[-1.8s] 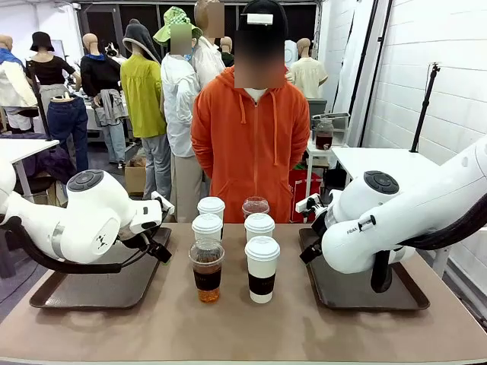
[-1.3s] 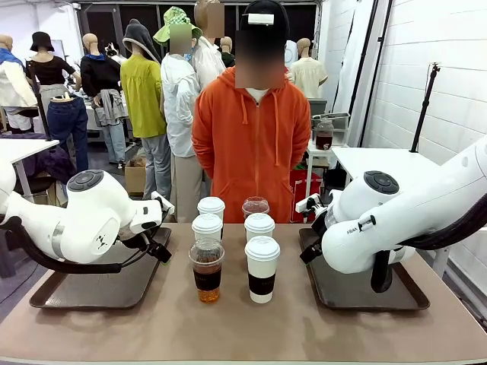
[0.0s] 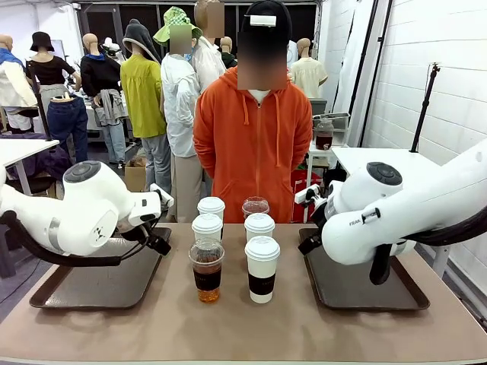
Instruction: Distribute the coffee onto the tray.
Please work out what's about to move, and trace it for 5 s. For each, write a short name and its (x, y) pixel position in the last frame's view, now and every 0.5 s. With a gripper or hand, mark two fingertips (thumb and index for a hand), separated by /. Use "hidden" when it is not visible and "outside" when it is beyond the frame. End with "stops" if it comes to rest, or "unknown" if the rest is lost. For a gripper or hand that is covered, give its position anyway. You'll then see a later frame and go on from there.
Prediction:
white paper cup with black sleeve: (208, 242) (208, 242) (208, 242) (208, 242) (208, 242) (208, 242) (208, 242) (208, 242) (208, 242) (205, 238) (198, 228)
hand on the left: outside outside outside outside outside outside outside (186, 210)/(177, 216) (188, 201)/(171, 210) (215, 208)/(193, 219) (209, 199)/(187, 209)
robot's left gripper: (168, 256)/(147, 242) (164, 231)/(142, 217) (160, 218)/(138, 204) (162, 211)/(144, 195) (157, 198)/(143, 184) stops
robot's right gripper: (323, 240)/(302, 253) (325, 215)/(304, 230) (328, 209)/(308, 224) (329, 197)/(312, 211) (329, 192)/(317, 205) (327, 193)/(315, 205) (328, 192)/(317, 204) (330, 191)/(318, 203) stops

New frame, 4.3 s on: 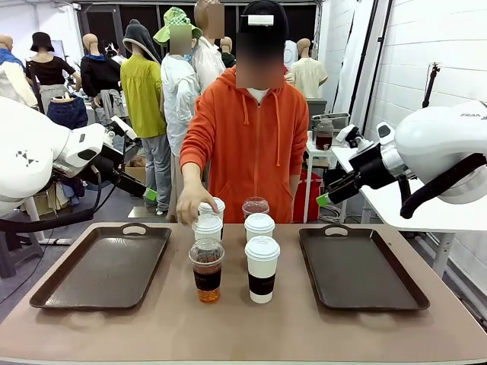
white paper cup with black sleeve: (208, 242) (201, 232) (194, 223) (187, 213) (135, 207) (100, 229) (69, 251) (57, 263) (54, 266) stops
hand on the left: (218, 211)/(195, 223) (212, 203)/(189, 213) (206, 194)/(184, 204) (200, 186)/(178, 194) (150, 183)/(127, 188) (115, 205)/(88, 207) (86, 225)/(54, 224) (75, 240)/(41, 236) (88, 236)/(57, 229) (177, 209)/(166, 214) (196, 214)/(191, 221)
hand on the right: (288, 212)/(290, 220) (287, 212)/(288, 219) (285, 211)/(286, 219) (283, 211)/(285, 218) (281, 211)/(283, 218) (279, 209)/(281, 216) (278, 206)/(279, 213) (277, 204)/(278, 212) (278, 206)/(280, 213) (286, 213)/(287, 220) (292, 216)/(294, 224)
robot's right gripper: (331, 189)/(319, 201) (333, 189)/(320, 201) (334, 187)/(321, 199) (339, 176)/(325, 188) (343, 178)/(332, 190) (340, 190)/(339, 204) (336, 200)/(338, 215) (335, 200)/(337, 216) (334, 200)/(336, 215) (327, 206)/(331, 220) (320, 211)/(325, 223)

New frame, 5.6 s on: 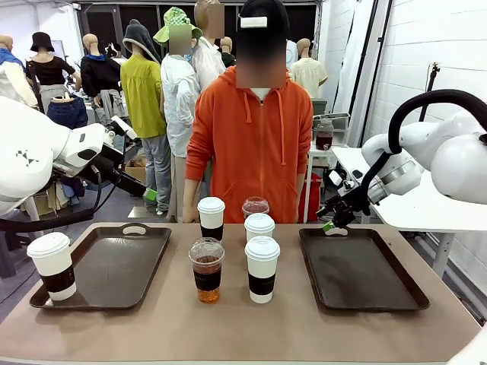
white paper cup with black sleeve: (259, 241) (259, 241) (259, 241) (259, 241) (259, 241) (259, 241) (259, 241) (259, 241) (260, 240) (259, 215) (244, 181)
hand on the left: (195, 219)/(189, 226) (198, 218)/(193, 225) (198, 219)/(192, 225) (195, 219)/(189, 226) (196, 221)/(189, 227) (192, 217)/(185, 226) (192, 217)/(186, 225) (193, 217)/(186, 224) (194, 216)/(187, 223) (201, 187)/(193, 196) (218, 157)/(210, 168)
hand on the right: (291, 215)/(293, 223) (290, 215)/(292, 223) (286, 214)/(288, 221) (284, 214)/(286, 221) (285, 215)/(288, 223) (290, 163)/(295, 168) (258, 186)/(270, 195) (248, 210)/(266, 226) (247, 214)/(267, 232) (247, 186)/(265, 202) (234, 157)/(247, 169)
robot's right gripper: (317, 217)/(322, 229) (317, 217)/(322, 229) (315, 217)/(320, 229) (310, 218)/(315, 228) (306, 220)/(312, 230) (301, 217)/(307, 228) (283, 214)/(287, 225) (274, 217)/(278, 227) (294, 213)/(297, 223) (313, 212)/(317, 221) (320, 215)/(325, 225)

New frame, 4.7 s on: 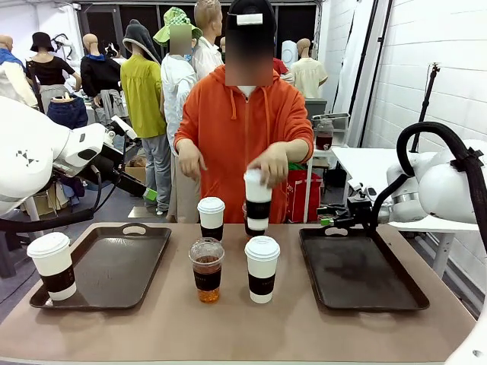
white paper cup with black sleeve: (258, 198) (235, 169) (205, 173) (133, 199) (92, 227) (80, 239) stops
hand on the left: (205, 169)/(197, 179) (226, 150)/(219, 160) (208, 151)/(197, 160) (143, 176)/(122, 181) (105, 209)/(75, 206) (95, 224)/(62, 219) (145, 217)/(126, 218) (197, 212)/(191, 219) (202, 216)/(197, 222) (207, 216)/(202, 223) (206, 217)/(201, 223)
hand on the right: (247, 169)/(263, 182) (226, 150)/(237, 160) (232, 150)/(229, 168) (271, 207)/(273, 216) (282, 217)/(285, 225) (282, 215)/(285, 222) (285, 216)/(288, 223) (291, 217)/(293, 224) stops
robot's right gripper: (317, 213)/(322, 223) (320, 215)/(325, 225) (319, 216)/(325, 225) (315, 213)/(320, 223) (296, 213)/(300, 222) (284, 216)/(286, 226) (282, 217)/(284, 227) (282, 217)/(284, 227) (276, 220)/(278, 229) (269, 218)/(271, 228) (263, 220)/(266, 230)

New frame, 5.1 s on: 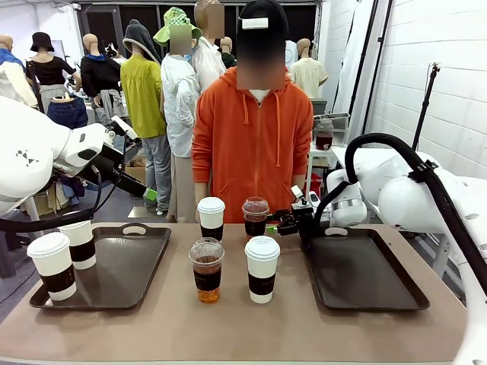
white paper cup with black sleeve: (212, 222) (212, 222) (212, 222) (212, 222) (211, 219) (204, 206) (176, 203) (133, 207) (104, 211) (99, 217) (97, 221)
clear plastic cup of iced coffee: (255, 221) (253, 221) (253, 221) (252, 221) (254, 219) (267, 209) (296, 202) (313, 209) (323, 214) (324, 219) (324, 220)
hand on the left: (206, 217)/(201, 224) (218, 195)/(208, 201) (221, 196)/(208, 203) (223, 198)/(208, 206) (224, 195)/(207, 202) (217, 180)/(198, 184) (191, 178)/(166, 183) (147, 183)/(121, 185) (117, 189)/(90, 188) (112, 200)/(85, 194) (120, 203)/(94, 200)
robot's right gripper: (262, 220)/(265, 230) (254, 220)/(258, 230) (249, 223)/(251, 232) (245, 224)/(247, 231) (246, 224)/(248, 230) (259, 209)/(262, 215) (290, 206)/(294, 211) (315, 215)/(320, 221) (315, 216)/(319, 222) (314, 223)/(319, 230) (316, 224)/(321, 230)

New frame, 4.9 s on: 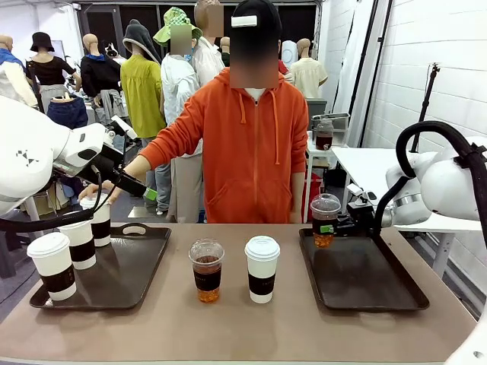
clear plastic cup of iced coffee: (324, 220) (325, 222) (326, 225) (326, 225) (328, 226) stops
hand on the left: (110, 202)/(83, 198) (158, 208)/(140, 208) (205, 213)/(198, 218) (201, 213)/(195, 220) (200, 215)/(195, 222) (209, 213)/(203, 222) (208, 216)/(203, 224) (200, 217)/(196, 224) (198, 217)/(192, 225) stops
hand on the right: (290, 218)/(294, 226) (291, 219)/(295, 226) (293, 219)/(297, 227) (294, 219)/(297, 227) (295, 219)/(298, 227) (293, 218)/(297, 226) (289, 218)/(293, 225) (283, 217)/(287, 224) (283, 215)/(288, 223) (290, 217)/(296, 222) (269, 200)/(274, 208)
robot's right gripper: (316, 223)/(320, 230) (317, 227)/(322, 234) (316, 228)/(321, 235) (318, 228)/(325, 236) (322, 229)/(329, 237) (334, 233)/(341, 240) (344, 234)/(350, 241) (343, 234)/(349, 241) (346, 231)/(352, 239) (352, 234)/(358, 242) (344, 242)/(352, 254)

